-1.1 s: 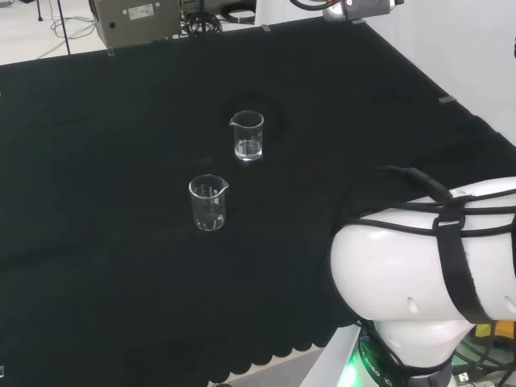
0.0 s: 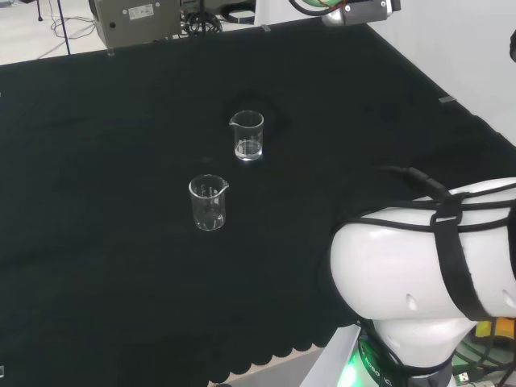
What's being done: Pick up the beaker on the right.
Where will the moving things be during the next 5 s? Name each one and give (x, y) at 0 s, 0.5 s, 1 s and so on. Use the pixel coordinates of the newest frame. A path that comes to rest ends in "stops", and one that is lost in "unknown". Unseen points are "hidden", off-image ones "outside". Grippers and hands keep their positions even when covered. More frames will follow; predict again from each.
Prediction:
robot's hand: outside outside (283, 5) (279, 39) (269, 48) (257, 73) (254, 84) (252, 97) (249, 109) (243, 117) (242, 123)

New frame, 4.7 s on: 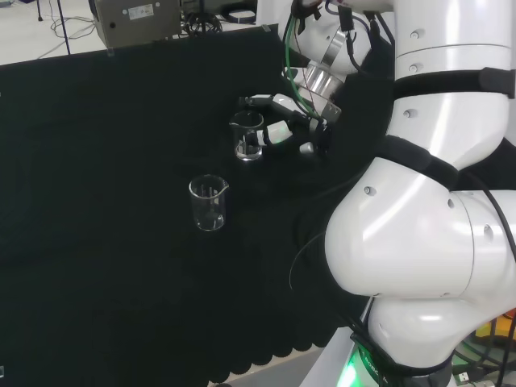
glass beaker with clear liquid: (248, 135) (248, 135) (248, 135) (250, 134) (252, 132) (253, 130) (251, 131) (249, 132) (248, 133) (250, 132) (264, 117)
robot's hand: (242, 120) (243, 123) (241, 128) (239, 125) (247, 131) (250, 128) (245, 135) (241, 126) (240, 125) (240, 133) (257, 100)

